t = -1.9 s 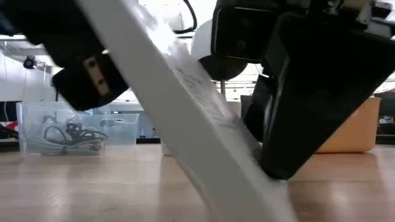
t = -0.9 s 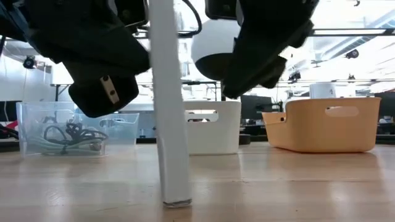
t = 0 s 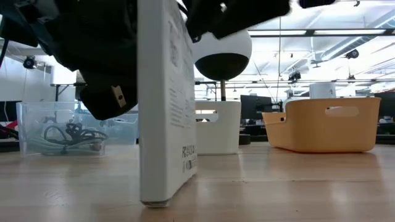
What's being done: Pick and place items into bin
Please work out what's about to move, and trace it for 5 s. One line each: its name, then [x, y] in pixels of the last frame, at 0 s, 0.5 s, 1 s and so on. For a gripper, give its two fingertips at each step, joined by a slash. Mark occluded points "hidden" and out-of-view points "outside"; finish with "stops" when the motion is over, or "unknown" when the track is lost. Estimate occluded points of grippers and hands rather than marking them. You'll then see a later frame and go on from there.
white card reader box: [168, 97] [167, 99] [165, 101] [165, 102] [177, 86] [220, 79] [279, 83] [314, 86] hidden hidden hidden
robot's left gripper: [163, 63]/[163, 63] [173, 68]/[173, 68] [181, 67]/[181, 67] [181, 63]/[181, 63] [153, 75]/[153, 75] [93, 61]/[93, 61] [61, 61]/[61, 61] [59, 58]/[59, 58] [58, 70]/[58, 70] [66, 57]/[66, 57] [63, 74]/[63, 74]
robot's right gripper: [209, 37]/[183, 39] [211, 32]/[182, 36] [212, 36]/[184, 47] [208, 60]/[184, 76] [193, 70]/[191, 72] [254, 31]/[253, 33] [310, 42]/[311, 43] [303, 91]/[305, 92] [303, 97]/[309, 101] outside outside

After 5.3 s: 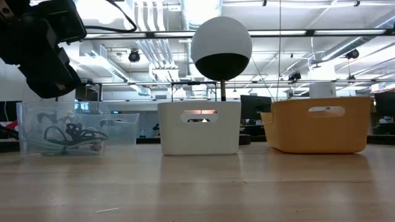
white and green Acer box: hidden hidden hidden [393, 192] [393, 192] [393, 192] [393, 192] [376, 188] [334, 178] [301, 170] [301, 170]
robot's left gripper: [63, 71]/[63, 71] [60, 66]/[60, 66] [62, 68]/[62, 68] [66, 30]/[66, 30] [99, 21]/outside outside outside outside [268, 160]/[271, 160] [218, 112]/[220, 110] [222, 130]/[225, 128]
robot's right gripper: outside outside outside outside outside outside outside outside outside outside/[392, 143] [339, 153]/[333, 148]

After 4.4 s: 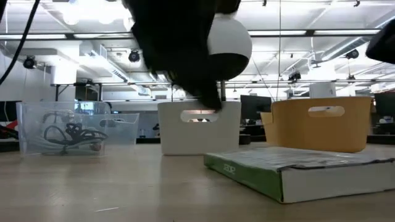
white and green Acer box: [301, 170] [301, 170] [279, 150] [257, 120] [263, 119] [246, 117] [237, 118] [274, 139] [333, 169] [331, 169] [320, 151]
robot's left gripper: [219, 99]/[221, 97] [224, 125]/[227, 123] [221, 153]/[224, 151] [211, 166]/[213, 165] [207, 163]/[209, 162] [226, 149]/[229, 147] [225, 146]/[227, 144] [252, 115]/[255, 113] [253, 115]/[256, 112] [267, 114]/[271, 110] [275, 152]/[279, 149]
robot's right gripper: outside [344, 152]/[338, 147] [335, 167]/[321, 159] [295, 143]/[284, 138] [284, 108]/[274, 109] [244, 88]/[240, 91] [255, 91]/[245, 89] [263, 90]/[245, 81] outside/[363, 118] outside [374, 163]/[368, 162]

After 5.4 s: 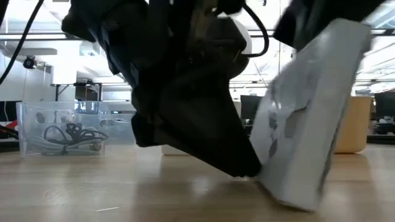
white and green Acer box: [306, 117] [285, 117] [285, 117] [275, 120] [267, 119] [268, 119] [266, 119] [263, 120] stops
robot's left gripper: [254, 172]/[258, 170] [255, 172]/[259, 170] [256, 171]/[260, 169] [256, 171]/[260, 169] [255, 172]/[259, 170] [256, 170]/[260, 169] [256, 171]/[260, 169] [261, 166]/[265, 164] [262, 164]/[266, 162] [274, 141]/[277, 139] [276, 137]/[280, 134]
robot's right gripper: [306, 70]/[300, 76] [262, 58]/[258, 67] [256, 49]/[252, 66] [237, 52]/[250, 76] [224, 43]/[237, 68] [227, 11]/[239, 44] [286, 38]/[297, 65] [274, 48]/[286, 71] [267, 38]/[282, 63] [267, 53]/[282, 77] [272, 65]/[287, 86]

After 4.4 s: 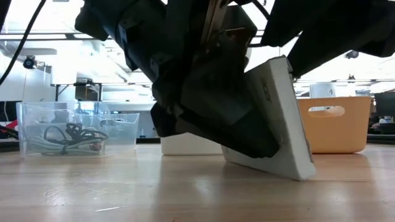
white and green Acer box: [262, 120] [261, 119] [260, 118] [259, 117] [294, 85] [329, 53] [325, 59] [302, 95] [318, 112] hidden hidden
orange plastic bin: [316, 125] [316, 125] [316, 125] [316, 125] [316, 125] [316, 125] [316, 125] [316, 125] [309, 125] [325, 125] [326, 125]
robot's left gripper: [273, 142]/[276, 140] [276, 138]/[280, 135] [277, 126]/[281, 123] [277, 127]/[280, 124] [262, 143]/[265, 141] [225, 82]/[227, 79] [184, 64]/[185, 61] [176, 67]/[177, 63] [174, 69]/[175, 66] [173, 71]/[174, 68] outside
robot's right gripper: [267, 53]/[283, 78] [269, 55]/[284, 79] [254, 76]/[271, 93] [254, 81]/[267, 93] [261, 92]/[264, 94] [337, 4]/[341, 9] [315, 2]/[317, 4] [303, 74]/[304, 75] [298, 107]/[299, 109] [314, 96]/[330, 104] [312, 9]/[319, 23]

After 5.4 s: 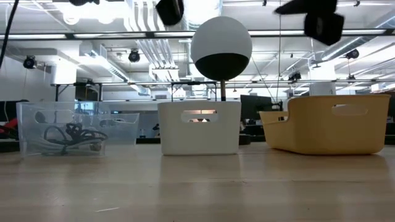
robot's left gripper: outside outside [114, 20]/[114, 18] [90, 11]/[89, 8] [89, 26]/[87, 24] [94, 55]/[93, 53] [97, 47]/[96, 45] [97, 47]/[96, 46] [100, 55]/[99, 53] [102, 61]/[101, 59] [102, 63]/[102, 62]
robot's right gripper: [269, 2]/[270, 15] [311, 31]/[312, 38] [316, 36]/[317, 42] [324, 12]/[321, 20] [320, 27]/[317, 33] [319, 40]/[315, 47] [305, 51]/[304, 56] [303, 60]/[304, 64] [303, 60]/[304, 64] [303, 61]/[305, 64] [331, 24]/[323, 29]

